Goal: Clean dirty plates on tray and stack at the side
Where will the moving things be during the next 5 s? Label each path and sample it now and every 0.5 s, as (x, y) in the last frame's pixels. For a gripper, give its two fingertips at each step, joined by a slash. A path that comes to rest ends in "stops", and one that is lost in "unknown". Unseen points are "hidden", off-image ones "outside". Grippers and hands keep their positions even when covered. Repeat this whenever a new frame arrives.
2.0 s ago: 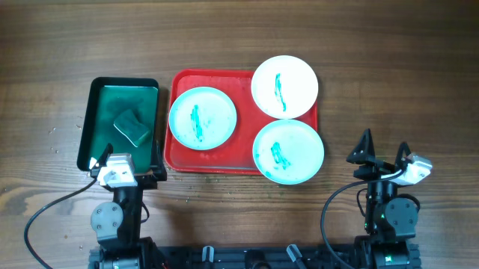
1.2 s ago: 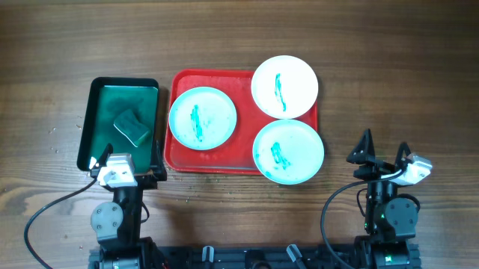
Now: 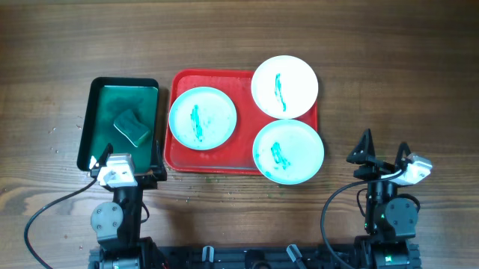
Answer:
green sponge: (132, 128) (132, 128) (132, 128) (132, 128) (132, 128) (133, 129) (134, 130) (133, 130) (134, 131) (135, 133) (150, 128)
robot's left gripper: (112, 144)/(153, 142) (112, 144)/(153, 142) (112, 144)/(153, 142) (110, 138)/(153, 137) (111, 121)/(153, 120) (126, 106)/(163, 101) (119, 124)/(147, 105) (109, 135)/(132, 114) (116, 130)/(128, 119) (133, 128)/(139, 124) (132, 108)/(132, 108)
robot's right gripper: (367, 130)/(402, 142) (367, 130)/(402, 142) (367, 130)/(402, 142) (376, 128)/(393, 144) (330, 115)/(362, 110) (305, 63)/(339, 56) (238, 90)/(259, 82) (229, 111)/(241, 106) (232, 107)/(232, 107) stops

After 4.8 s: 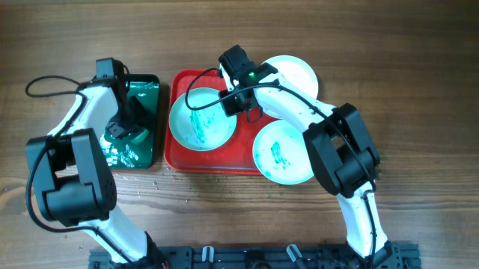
green sponge: (135, 132) (174, 122) (193, 123) (207, 118) (212, 114) (215, 111) (198, 118) (176, 97) (159, 80) (159, 80) (161, 86)
light blue plate: (203, 119) (207, 118) (208, 118) (206, 117) (204, 118) (203, 120) (202, 120) (208, 120) (221, 104) (237, 77) (227, 89)
robot's left gripper: (135, 127)/(135, 127) (171, 106)/(171, 106) (197, 119)/(197, 119) (221, 120)/(221, 120) (213, 122)/(213, 122) (215, 109)/(215, 109) (227, 130)/(227, 130) (177, 102)/(177, 101) (157, 68)/(157, 68) (157, 68)/(157, 68) (157, 73)/(158, 73)
robot's right gripper: (231, 106)/(231, 106) (237, 111)/(237, 111) (237, 110)/(237, 110) (235, 112)/(235, 112) (233, 113)/(233, 113) (232, 113)/(232, 113) (232, 114)/(232, 114) (232, 114)/(232, 114) (258, 93)/(258, 93) (262, 83)/(263, 83) (250, 82)/(250, 82)

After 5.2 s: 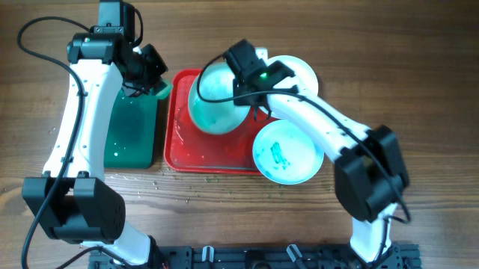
green sponge: (162, 90) (162, 90) (165, 92) (194, 120) (192, 122) (185, 114) (161, 87) (152, 85) (156, 93) (164, 98) (169, 98)
light blue plate: (219, 99) (216, 114) (207, 115) (208, 111) (208, 110) (209, 109) (206, 111) (221, 105) (245, 91) (266, 76) (306, 83)
robot's left gripper: (158, 78)/(159, 78) (159, 78)/(159, 78) (161, 81)/(161, 81) (193, 123)/(193, 123) (197, 116)/(197, 115) (192, 108)/(192, 108) (182, 87)/(182, 87) (152, 85)/(152, 85) (151, 86)/(151, 86) (153, 87)/(153, 87) (172, 87)/(172, 87)
robot's right gripper: (250, 95)/(251, 95) (229, 101)/(244, 93) (235, 102)/(236, 102) (239, 110)/(239, 110) (239, 109)/(239, 109) (239, 108)/(239, 108) (237, 110)/(238, 110) (240, 115)/(240, 115) (262, 73)/(262, 73) (254, 83)/(254, 83) (400, 78)/(400, 78)

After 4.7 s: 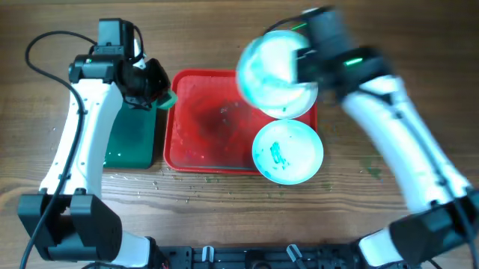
green sponge: (167, 99) (171, 97) (174, 95) (174, 94) (173, 93) (173, 93) (173, 96) (174, 101) (182, 110) (189, 121) (200, 133)
light blue plate: (275, 70) (327, 92) (358, 105) stops
light blue plate: (288, 152) (288, 152) (288, 152) (288, 153) (249, 137) (217, 127) (215, 128) (217, 126) (213, 124) (210, 124) (208, 128)
robot's left gripper: (164, 88)/(164, 88) (171, 86)/(172, 86) (171, 83)/(171, 83) (171, 81)/(171, 81) (170, 82)/(170, 82) (170, 82)/(170, 82) (170, 82)/(170, 82) (171, 85)/(171, 85) (171, 84)/(171, 84) (187, 116)/(187, 116) (204, 124)/(204, 124)
robot's right gripper: (313, 62)/(313, 62) (394, 111)/(395, 111) (347, 125)/(356, 131) (317, 157)/(318, 157) (285, 119)/(285, 119) (241, 127)/(251, 126) (236, 116)/(242, 115) (240, 114)/(252, 111) (247, 117)/(247, 117) (240, 123)/(240, 123) (238, 124)/(238, 124)

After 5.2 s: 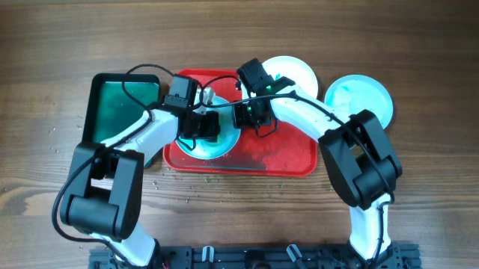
green sponge: (210, 132) (193, 134) (210, 134) (186, 118) (171, 110) (157, 101) (151, 98) (151, 99) (151, 99) (151, 98) (157, 96)
light blue plate: (208, 128) (207, 126) (207, 127) (206, 125) (213, 114) (220, 102) (307, 75) (361, 84) (359, 101) (359, 104) (360, 105)
robot's left gripper: (220, 129)/(220, 129) (190, 132)/(190, 132) (216, 118)/(216, 118) (170, 94)/(170, 94) (145, 81)/(145, 80) (145, 83)/(146, 83) (146, 86)/(146, 86) (146, 88)/(146, 88) (146, 89)/(146, 89) (146, 89)/(146, 89) (152, 82)/(153, 82)
robot's right gripper: (238, 124)/(238, 124) (236, 123)/(237, 123) (236, 123)/(237, 123) (236, 124)/(236, 124) (251, 91)/(251, 91) (252, 86)/(252, 86) (343, 70)/(343, 70) (395, 103)/(396, 103) (384, 96)/(393, 101) (331, 93)/(341, 95) (323, 100)/(328, 102)

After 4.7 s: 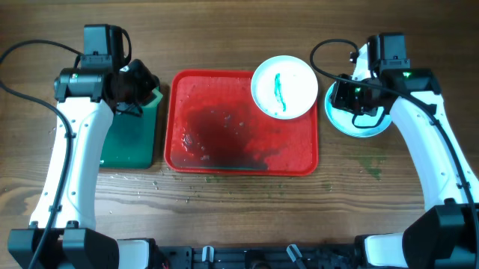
green sponge: (151, 98) (161, 96) (167, 94) (167, 94) (168, 97) (168, 97) (175, 100) (191, 107) (208, 115) (223, 119) (214, 126)
white plate: (284, 87) (284, 87) (275, 101) (251, 135) (251, 135) (226, 117) (223, 114) (222, 114) stops
robot's left gripper: (146, 87)/(146, 87) (162, 83)/(162, 83) (163, 83)/(163, 83) (163, 83)/(163, 83) (163, 86)/(163, 86) (163, 86)/(163, 86) (170, 89)/(170, 88) (195, 95)/(195, 95) (213, 108)/(214, 108) (210, 121)/(210, 121) (228, 129)/(229, 129)
robot's right gripper: (330, 99)/(337, 101) (314, 98)/(320, 101) (305, 110)/(312, 112) (269, 127)/(289, 121) (261, 117)/(271, 108) (257, 110)/(258, 110) (244, 111)/(257, 113) (251, 114)/(252, 114) stops

